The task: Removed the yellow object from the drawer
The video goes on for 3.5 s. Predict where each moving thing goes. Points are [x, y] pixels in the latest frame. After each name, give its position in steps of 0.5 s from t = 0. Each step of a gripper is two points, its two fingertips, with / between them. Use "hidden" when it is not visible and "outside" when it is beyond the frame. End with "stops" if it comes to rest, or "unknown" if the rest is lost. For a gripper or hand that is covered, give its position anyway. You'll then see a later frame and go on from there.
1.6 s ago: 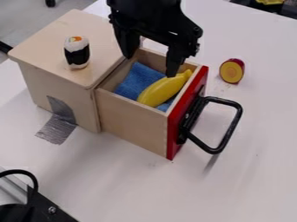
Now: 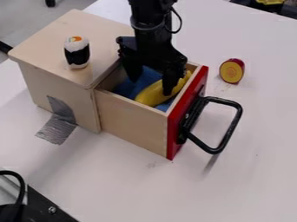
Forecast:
yellow toy banana: [162, 89] [165, 91] [169, 93] [186, 80] [214, 56] [241, 43] [262, 71] [260, 91]
wooden drawer with red front and black handle: [159, 103] [163, 105] [167, 106] [169, 105] [170, 104] stops
black robot gripper: [134, 81]/[167, 95] [145, 87]/[177, 100] [152, 95]/[182, 106] [171, 81]/[197, 90] [201, 53]/[224, 62] [229, 37]/[249, 45] [252, 64]/[270, 73] [251, 83]/[268, 93]

